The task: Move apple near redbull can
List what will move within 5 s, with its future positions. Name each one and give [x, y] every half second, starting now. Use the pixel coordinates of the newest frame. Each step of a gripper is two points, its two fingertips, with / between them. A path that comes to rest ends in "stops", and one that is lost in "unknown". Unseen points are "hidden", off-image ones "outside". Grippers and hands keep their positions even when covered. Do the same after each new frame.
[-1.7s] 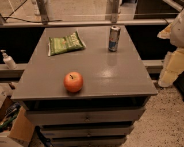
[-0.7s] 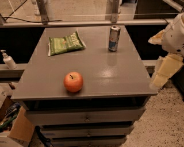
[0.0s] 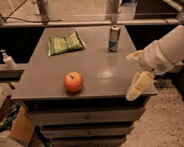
red apple: [74, 82] [74, 82] [74, 82] [74, 82] [74, 82] [74, 82] [73, 83] [74, 82] [78, 80] [94, 73] [106, 67]
robot gripper: [127, 57]/[129, 98] [107, 62]/[107, 102] [99, 63]/[99, 103] [97, 63]/[96, 103] [90, 65]/[87, 105] [85, 67]/[80, 105] [79, 71]/[74, 98] [76, 73]/[72, 91] [81, 70]/[76, 88] [97, 64]/[90, 80] [111, 59]/[103, 74]

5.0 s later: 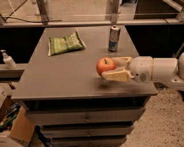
red apple: [106, 67] [112, 60] [118, 52] [120, 46] [119, 42] [119, 43] [119, 45] [119, 47] [119, 49] stops
robot gripper: [111, 59]/[103, 74] [117, 52]/[108, 66] [123, 46]/[113, 58] [126, 40]/[116, 52] [124, 37]/[114, 48] [124, 38]/[114, 48] [124, 40]/[115, 50] [124, 42]/[115, 51] [124, 44]/[114, 53] [124, 45]/[114, 53] [129, 43]/[113, 56]

